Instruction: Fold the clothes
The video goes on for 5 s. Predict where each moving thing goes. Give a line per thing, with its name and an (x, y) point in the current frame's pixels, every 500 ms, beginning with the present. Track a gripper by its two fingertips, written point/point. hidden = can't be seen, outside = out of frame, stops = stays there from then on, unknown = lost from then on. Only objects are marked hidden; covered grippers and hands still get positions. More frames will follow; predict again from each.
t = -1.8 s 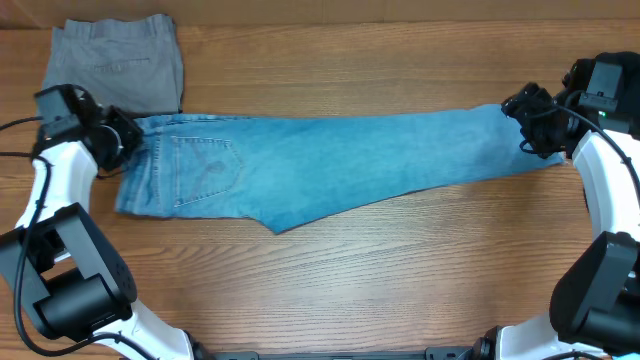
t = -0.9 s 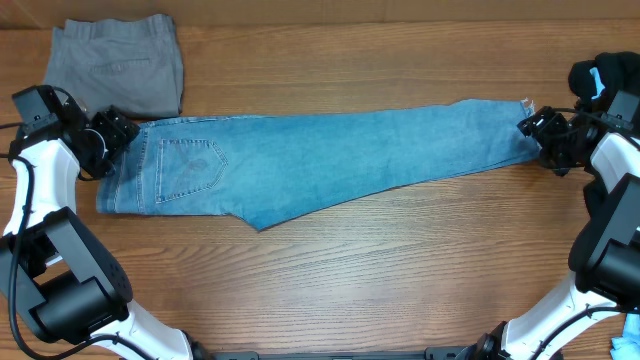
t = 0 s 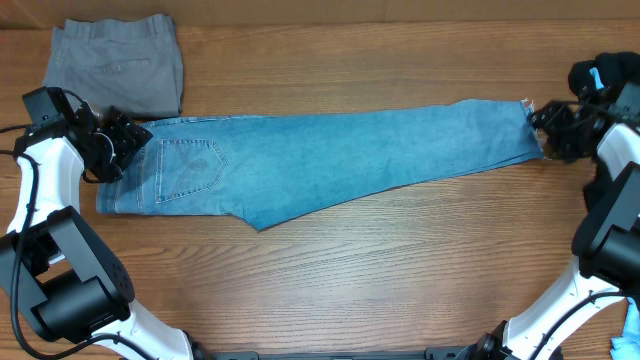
blue jeans: (302, 159) (302, 159) (302, 159) (302, 159) (302, 159) (302, 159) (302, 159) (302, 159) (302, 159) (323, 152) (355, 141)
robot's left gripper: (130, 160)/(151, 136) (168, 147)/(189, 129) (170, 121)/(193, 104) (166, 116)/(191, 99) (165, 117)/(192, 99) (164, 116)/(192, 99) (164, 116)/(192, 99) (164, 116)/(193, 99) (164, 117)/(193, 100) (163, 117)/(193, 100) (154, 121)/(189, 103)
robot's right gripper: (528, 118)/(548, 139) (522, 83)/(546, 102) (477, 95)/(504, 112) (481, 104)/(500, 114) (468, 100)/(495, 112) (457, 107)/(481, 116) (482, 95)/(482, 95) (466, 86)/(491, 97) (471, 110)/(479, 113) (508, 77)/(509, 77) (551, 67)/(551, 67)

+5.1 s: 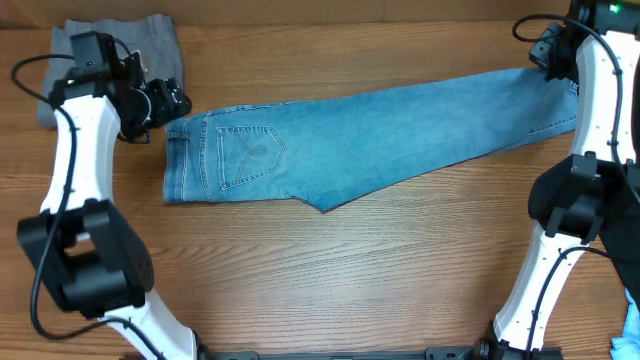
blue jeans: (361, 139) (361, 139) (361, 139) (361, 138) (350, 90) (334, 90) (355, 116) (338, 100) (350, 111) (342, 99) (351, 108)
robot's left gripper: (158, 124)/(192, 106) (174, 130)/(202, 116) (161, 126)/(192, 111) (185, 123)/(187, 122) (171, 48)/(172, 47) (160, 78)/(162, 77) (161, 121)/(162, 120) (144, 72)/(146, 72) (187, 129)/(189, 128) (138, 39)/(140, 39) (219, 172)/(221, 171)
robot's right gripper: (550, 67)/(550, 67) (550, 67)/(550, 67) (549, 67)/(549, 67) (549, 66)/(549, 66) (555, 34)/(555, 34) (568, 93)/(568, 93) (561, 130)/(561, 130) (566, 62)/(566, 62) (565, 119)/(565, 119) (580, 13)/(580, 13) (530, 141)/(530, 142)

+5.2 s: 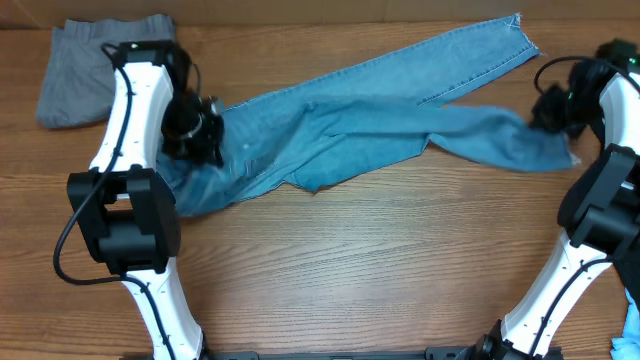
blue jeans: (367, 124) (363, 123) (359, 123) (355, 122) (352, 135) (342, 147) (340, 150) (340, 150) (340, 150) (344, 154) (353, 161)
robot's left gripper: (215, 159)/(217, 159) (160, 54)/(163, 54) (225, 170)/(226, 169) (261, 182)/(262, 182) (273, 196)/(295, 198) (247, 146)/(291, 149) (221, 114)/(264, 110) stops
robot's right gripper: (531, 115)/(531, 115) (580, 34)/(583, 36) (523, 145)/(525, 146) (515, 103)/(529, 115) (497, 77)/(519, 93) (400, 93)/(425, 101) (371, 117)/(381, 120) (375, 112)/(395, 122) (377, 104)/(393, 125) (388, 114)/(388, 114) (464, 149)/(487, 160)

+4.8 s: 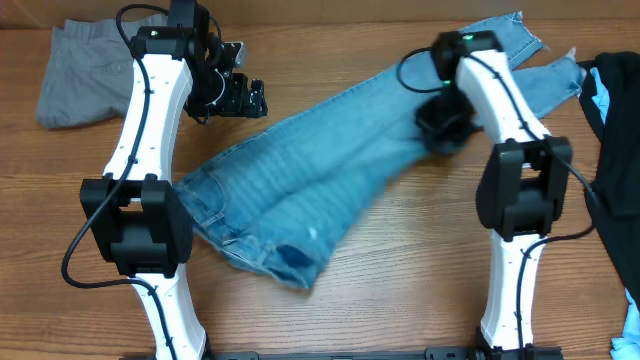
blue jeans: (347, 157) (361, 168) (366, 172) (356, 163) (310, 144) (310, 144) (310, 146) (318, 152) (326, 158) stops
robot's left gripper: (224, 111)/(265, 111) (223, 127)/(259, 126) (245, 168)/(254, 168) (225, 154)/(225, 154) (164, 76)/(167, 75) (177, 81)/(194, 74) (200, 112)/(213, 107) (221, 118)/(239, 114) (212, 139)/(216, 138) (195, 117)/(196, 116) (178, 102)/(180, 101)
robot's right gripper: (443, 154)/(443, 154) (463, 133)/(491, 149) (465, 103)/(485, 123) (463, 87)/(484, 109) (480, 92)/(504, 115) (505, 103)/(523, 129) (520, 141)/(520, 141) (566, 118)/(589, 145) (521, 91)/(540, 112) (457, 61)/(472, 73) (458, 59)/(465, 65)

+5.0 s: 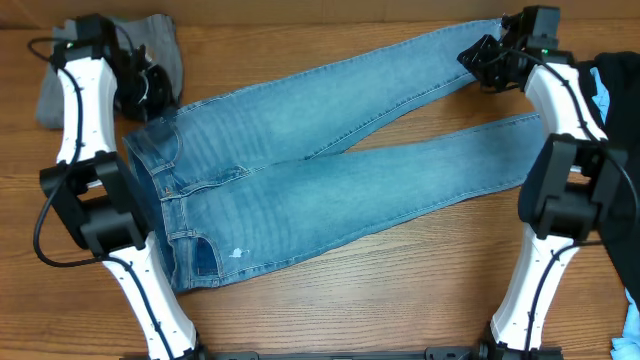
blue jeans: (326, 158) (326, 158) (326, 158) (331, 157) (353, 153) (371, 149) (384, 147) (380, 144) (362, 134) stops
robot's left gripper: (178, 102)/(180, 101) (194, 69)/(198, 67) (207, 74)/(214, 72) (207, 80)/(215, 77) (207, 81)/(215, 78) (208, 90)/(210, 90) (232, 114)/(232, 114) (219, 97)/(219, 97) (157, 48)/(161, 46) (181, 53)/(203, 48) (177, 63)/(196, 56)
robot's right gripper: (458, 59)/(465, 65) (474, 85)/(481, 91) (515, 84)/(531, 100) (462, 71)/(469, 78) (492, 72)/(492, 72) (532, 69)/(539, 87) (529, 25)/(539, 44) (522, 30)/(534, 48) (505, 38)/(522, 57) (534, 73)/(556, 94) (585, 144)/(599, 172)

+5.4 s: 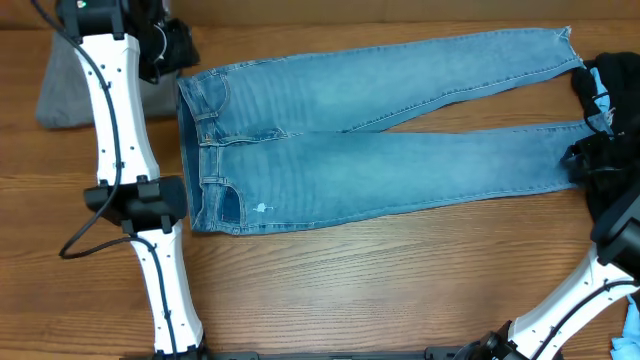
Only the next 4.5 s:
blue jeans: (362, 134) (362, 134) (362, 134) (362, 134) (360, 133) (359, 133) (359, 133) (359, 133) (360, 141) (382, 157)
robot's left gripper: (176, 70)/(201, 62) (215, 89)/(244, 86) (203, 132)/(230, 126) (175, 161)/(200, 152) (163, 163)/(190, 153) (194, 213)/(221, 202) (202, 231)/(225, 217) (196, 236)/(220, 223) (209, 237)/(211, 236) (200, 259)/(202, 257)
robot's right gripper: (562, 161)/(571, 180) (549, 159)/(562, 184) (557, 156)/(575, 186) (560, 170)/(565, 182) (559, 167)/(559, 167) (561, 150)/(561, 150) (563, 152)/(563, 152) (565, 153)/(565, 153) (572, 162)/(572, 162) outside

